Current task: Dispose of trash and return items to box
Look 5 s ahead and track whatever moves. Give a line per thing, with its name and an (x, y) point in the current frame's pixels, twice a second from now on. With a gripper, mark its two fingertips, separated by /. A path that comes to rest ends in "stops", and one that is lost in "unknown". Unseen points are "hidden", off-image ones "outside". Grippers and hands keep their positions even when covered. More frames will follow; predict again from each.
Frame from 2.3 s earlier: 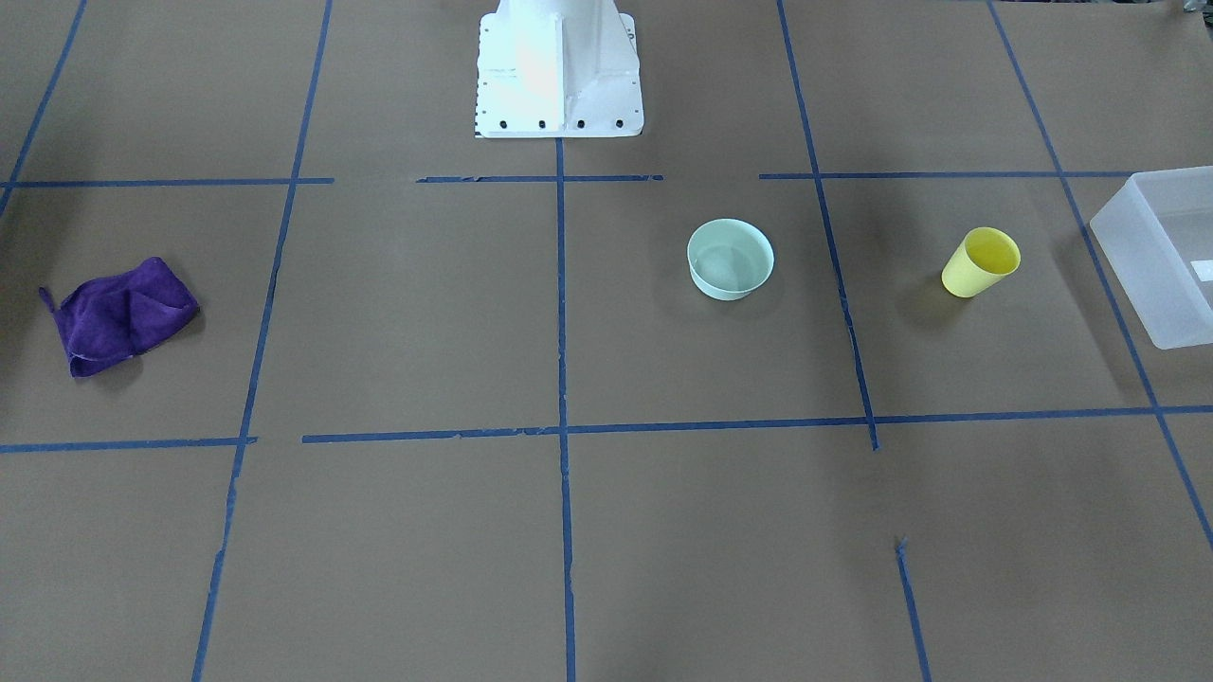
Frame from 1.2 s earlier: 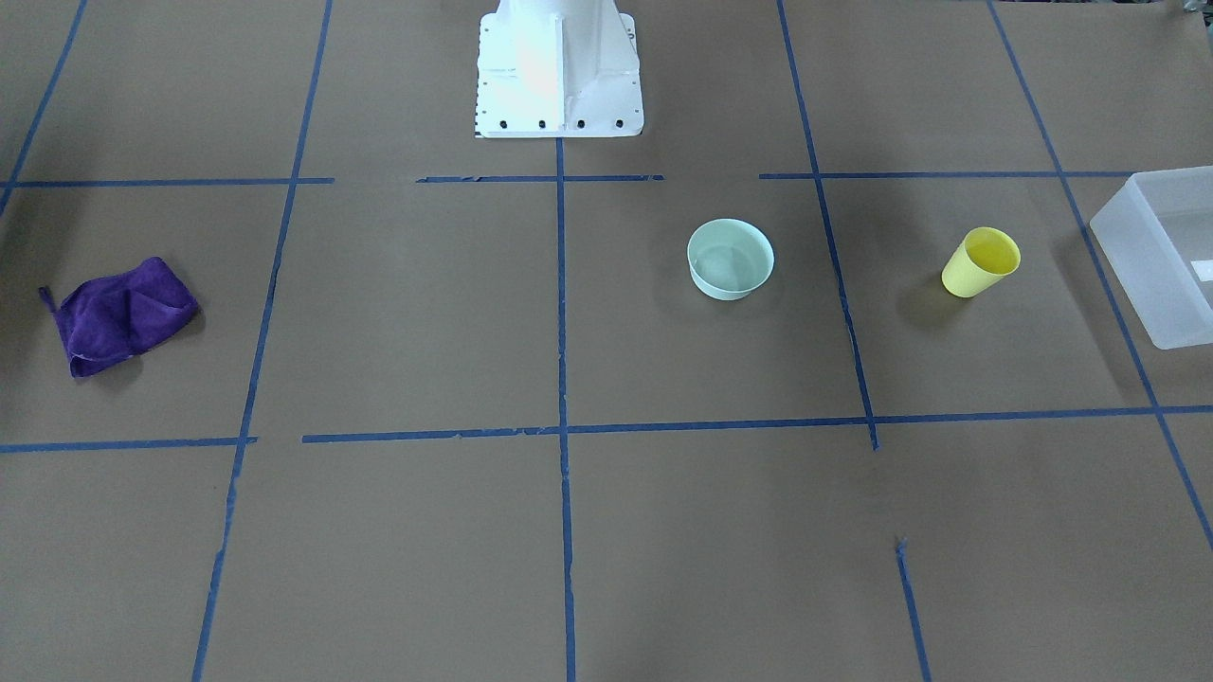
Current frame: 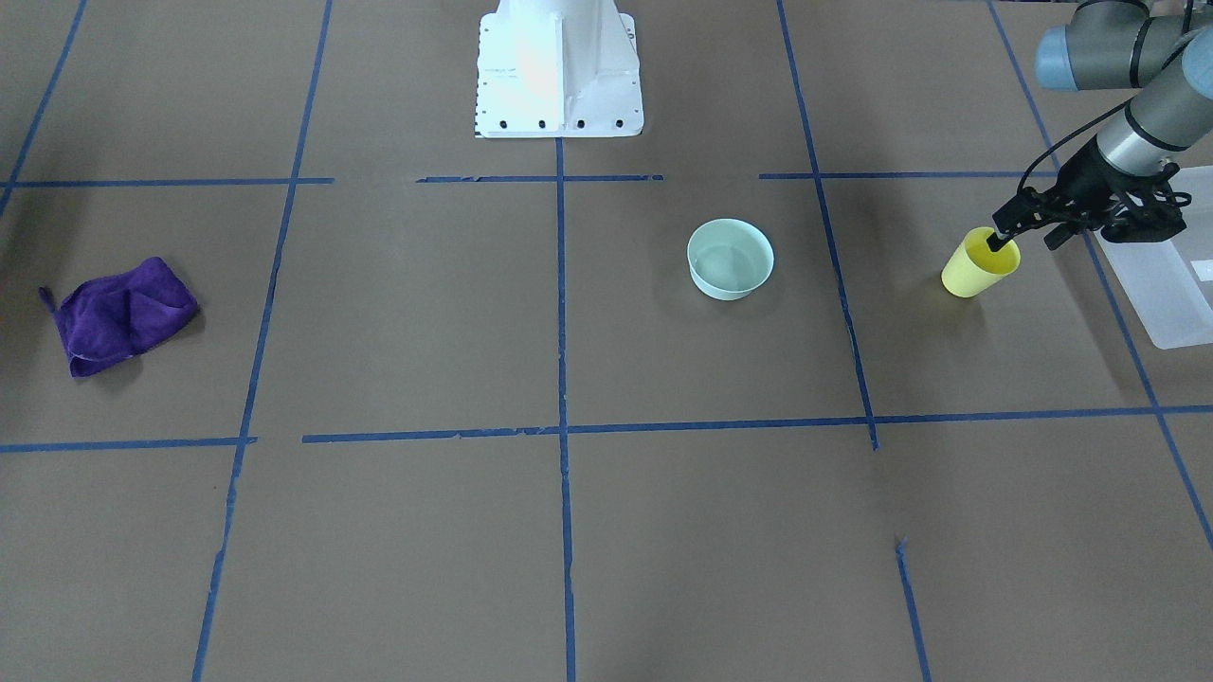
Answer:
yellow cup: (980, 261) (980, 261) (985, 256) (993, 247) (1024, 239) (1084, 231) hidden hidden hidden hidden hidden
robot's left gripper: (1045, 246)/(992, 246) (1034, 252)/(984, 254) (1014, 262)/(981, 263) (1001, 256)/(1000, 256) (1029, 236)/(1027, 236) (1106, 231)/(1103, 230) (1195, 233)/(1192, 233) outside outside outside outside
robot's right gripper: outside outside outside outside outside (45, 303)/outside (131, 305)/(66, 307) (141, 316)/(76, 317) (127, 321)/(89, 321) (103, 313)/(99, 313) (46, 286)/(43, 286)

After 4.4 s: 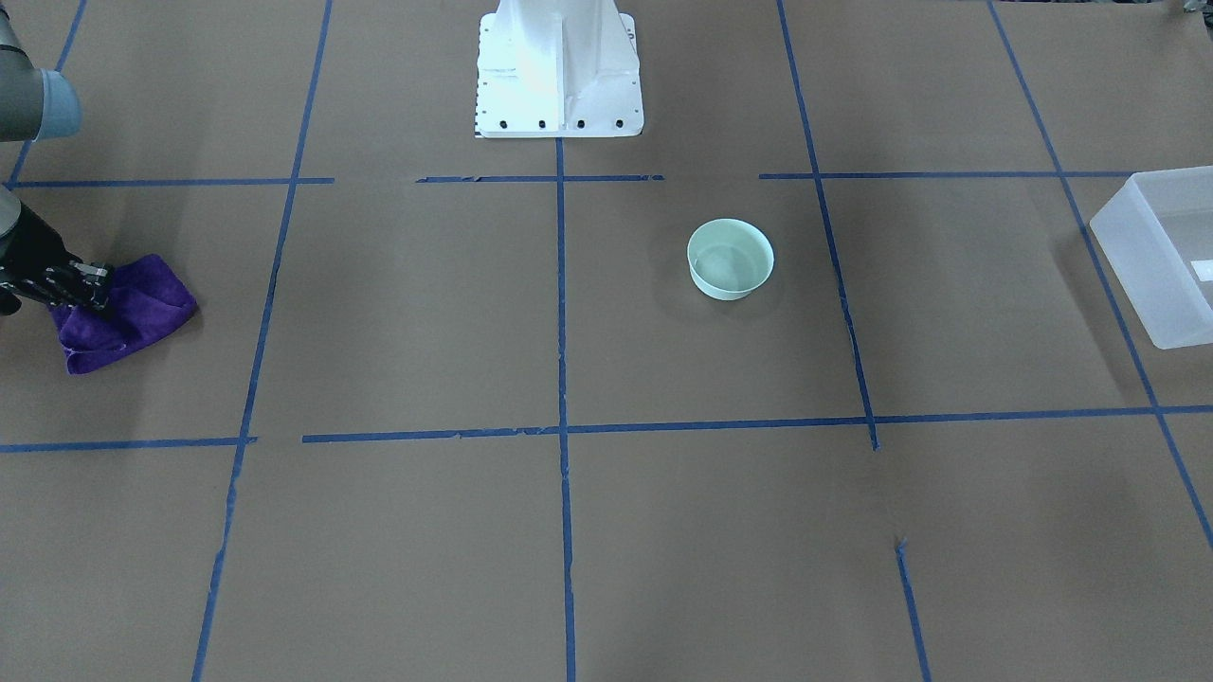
robot's left gripper: outside outside outside outside outside outside outside outside (1150, 270)/(1076, 263) (1025, 263)/(960, 257) (908, 256)/(850, 254)
robot's right gripper: (110, 317)/(107, 317) (67, 296)/(64, 296) outside outside outside outside outside outside outside outside outside

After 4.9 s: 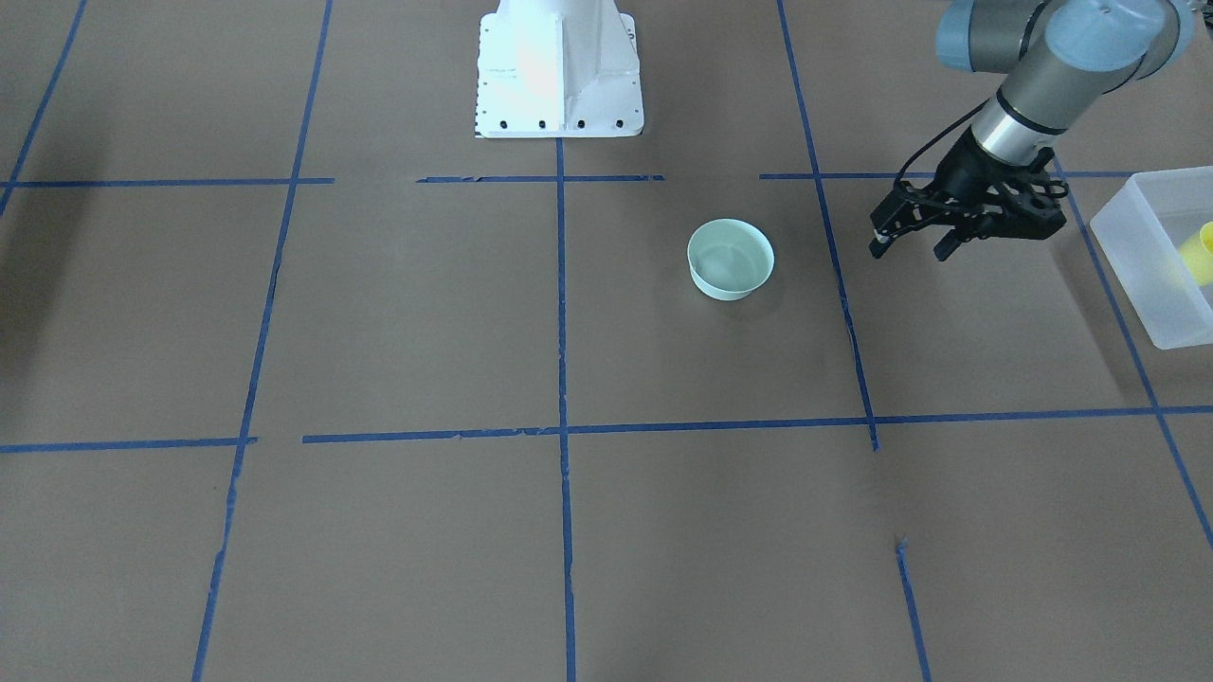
pale green bowl: (730, 258) (730, 258) (730, 258) (747, 257) (768, 256) (829, 268) (963, 303) hidden hidden hidden hidden
robot's left gripper: (932, 257)/(873, 254) (833, 256)/(778, 256) (794, 270)/(745, 273) (768, 272)/(757, 272) (780, 247)/(779, 247) (853, 265)/(851, 265) (986, 301)/(984, 301) outside outside outside outside

